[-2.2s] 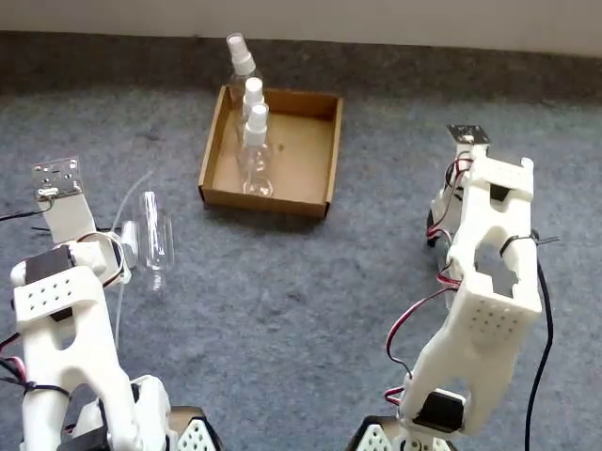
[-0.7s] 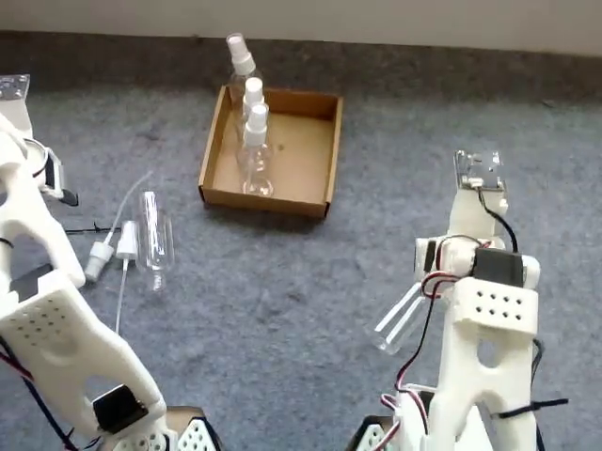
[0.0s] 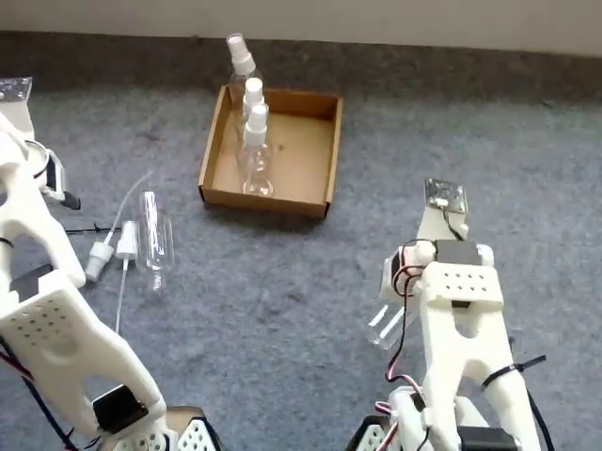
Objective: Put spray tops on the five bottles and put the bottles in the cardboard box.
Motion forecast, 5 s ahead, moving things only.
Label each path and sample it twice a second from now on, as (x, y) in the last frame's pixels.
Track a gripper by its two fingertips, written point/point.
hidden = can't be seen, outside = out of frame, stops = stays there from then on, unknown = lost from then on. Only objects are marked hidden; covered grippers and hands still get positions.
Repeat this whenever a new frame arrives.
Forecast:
clear plastic bottle: (405, 316) (420, 319) hidden (471, 256) hidden hidden hidden hidden (464, 228) (414, 221) (414, 258)
left gripper: (62, 210)/(80, 206) (62, 210)/(81, 206) (62, 210)/(81, 206) (62, 210)/(81, 206) (63, 210)/(83, 205) (66, 209)/(86, 204) (68, 208)/(89, 203) (68, 208)/(89, 203) (73, 209)/(98, 205) (88, 247)/(112, 257) (104, 242)/(132, 250)
right gripper: (390, 308)/(435, 315) (397, 322)/(435, 325) (435, 269)/(473, 277) (444, 251)/(483, 256) (449, 243)/(490, 249) (452, 242)/(497, 250) (455, 241)/(503, 251) (458, 246)/(499, 254) (441, 211)/(481, 215) (386, 207)/(426, 195) (380, 239)/(423, 225)

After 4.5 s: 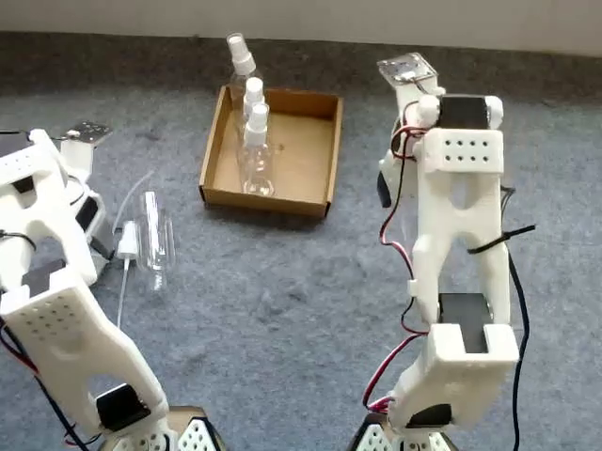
clear plastic bottle: (414, 221) (414, 258) (415, 296) (388, 300) hidden (333, 276) (332, 275) stops
clear plastic bottle: (155, 240) (163, 240) (171, 241) (160, 240) (160, 240) (160, 240) hidden hidden (160, 240) (160, 240) hidden
white spray top with tube: (125, 265) (128, 264) (131, 264) hidden (143, 144) (218, 139) (293, 140) (321, 162) (340, 193) (330, 207) (328, 215)
left gripper: (88, 247)/(112, 257) (104, 242)/(132, 250) (119, 238)/(151, 242) (110, 195)/(129, 197) (113, 111)/(132, 110) (197, 73)/(222, 72) (280, 78)/(308, 80) (312, 111)/(337, 116) (334, 156)/(355, 166) (317, 175)/(349, 187) (298, 173)/(336, 185)
right gripper: (386, 207)/(426, 195) (380, 239)/(423, 225) (375, 271)/(420, 255) (340, 277)/(381, 253) (309, 258)/(349, 237) (300, 258)/(336, 236) (303, 259)/(336, 236) (303, 255)/(337, 233) (302, 254)/(339, 231) (301, 253)/(341, 226) (299, 248)/(343, 224)

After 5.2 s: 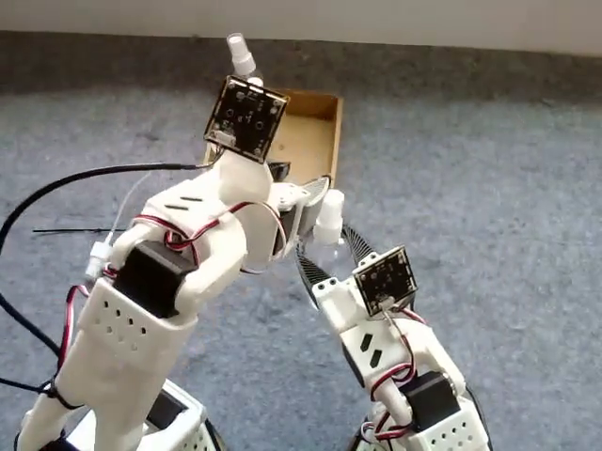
clear plastic bottle: (331, 271) (342, 257) (345, 176) (325, 106) (311, 97) (313, 97) (316, 105) (318, 106) (318, 106) (318, 101) (316, 110)
white spray top with tube: (329, 217) (343, 205) (354, 116) (334, 44) (316, 41) (323, 44) (327, 56) (332, 56) (320, 56) (321, 49) (318, 60)
left gripper: (290, 165)/(329, 178) (284, 162)/(324, 175) (159, 214)/(185, 214) (106, 263)/(126, 259) (108, 278)/(128, 274) stops
right gripper: (299, 245)/(343, 225) (311, 230)/(357, 212) (317, 144)/(367, 130) (302, 74)/(349, 64) (290, 68)/(331, 62) (296, 67)/(336, 64) (299, 79)/(338, 76) (302, 79)/(341, 76) (295, 83)/(335, 70) (294, 72)/(336, 60) (293, 86)/(334, 72)

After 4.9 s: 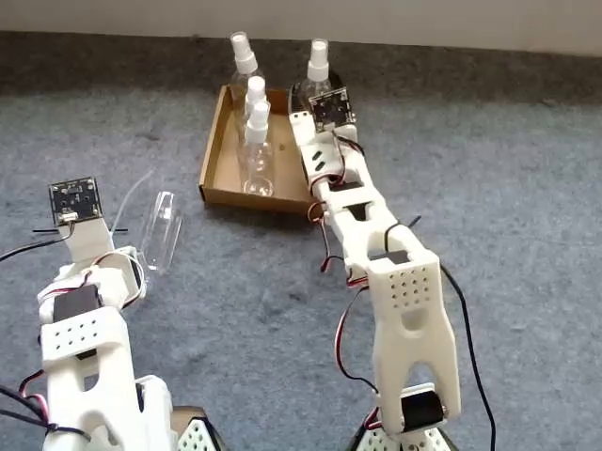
left gripper: (108, 278)/(128, 274) (108, 278)/(128, 274) (108, 278)/(128, 274) (108, 278)/(128, 274) (108, 278)/(128, 274) (108, 278)/(128, 274) (78, 266)/(100, 257) (66, 257)/(92, 248) (101, 239)/(133, 238) (134, 230)/(175, 235) (149, 232)/(191, 243)
right gripper: (293, 86)/(333, 71) (293, 86)/(336, 72) (295, 86)/(341, 71) (296, 86)/(352, 71) (297, 71)/(358, 58) (289, 25)/(353, 20) (268, 50)/(325, 37) (280, 133)/(330, 114) (345, 217)/(390, 200) (381, 281)/(423, 266) (393, 317)/(433, 303)

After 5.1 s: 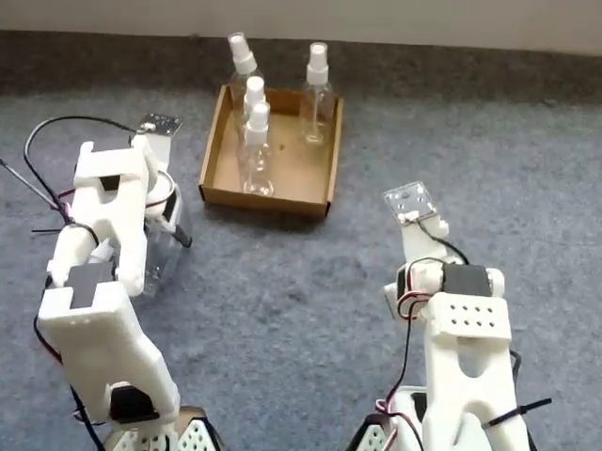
clear plastic bottle: (163, 248) (220, 235) (334, 272) (338, 276) (339, 277) (339, 277) (339, 280) (341, 287) (342, 292) hidden hidden
white spray top with tube: (110, 238) (110, 238) (110, 238) (110, 238) (110, 238) (110, 238) (110, 238) (110, 238) (110, 238) (118, 237) (139, 236)
left gripper: (150, 233)/(189, 245) (216, 223)/(257, 237) (332, 256)/(358, 281) (334, 249)/(364, 275) (194, 201)/(239, 213) (80, 229)/(127, 225) (50, 247)/(91, 241) (50, 247)/(91, 241) (55, 250)/(97, 246) (77, 255)/(118, 255) (110, 259)/(151, 262)
right gripper: (393, 317)/(434, 303) (403, 314)/(444, 306) (428, 314)/(469, 317) (428, 315)/(469, 317) (391, 316)/(432, 300) (353, 301)/(373, 265) (348, 309)/(346, 261) (344, 320)/(338, 269) (359, 300)/(376, 270) (398, 269)/(438, 262) (404, 258)/(444, 254)

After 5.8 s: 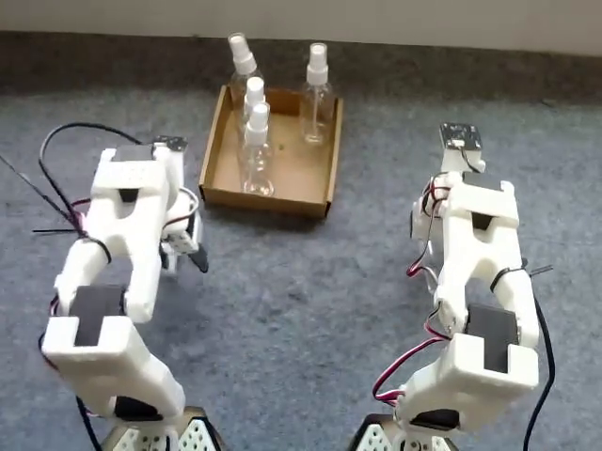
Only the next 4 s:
white spray top with tube: (172, 234) (174, 236) (172, 235) (200, 226) (203, 229) (201, 231) hidden hidden hidden
left gripper: (165, 266)/(205, 272) (148, 231)/(177, 256) (148, 229)/(163, 267) (190, 241)/(212, 273) (194, 225)/(208, 260) (197, 232)/(201, 271) (209, 241)/(212, 277) (211, 246)/(211, 278) (211, 249)/(209, 279)
right gripper: (414, 240)/(453, 240) (414, 240)/(453, 240) (414, 241)/(453, 241) (414, 241)/(453, 241) (412, 245)/(452, 244) (411, 248)/(450, 246) (410, 249)/(450, 246) stops

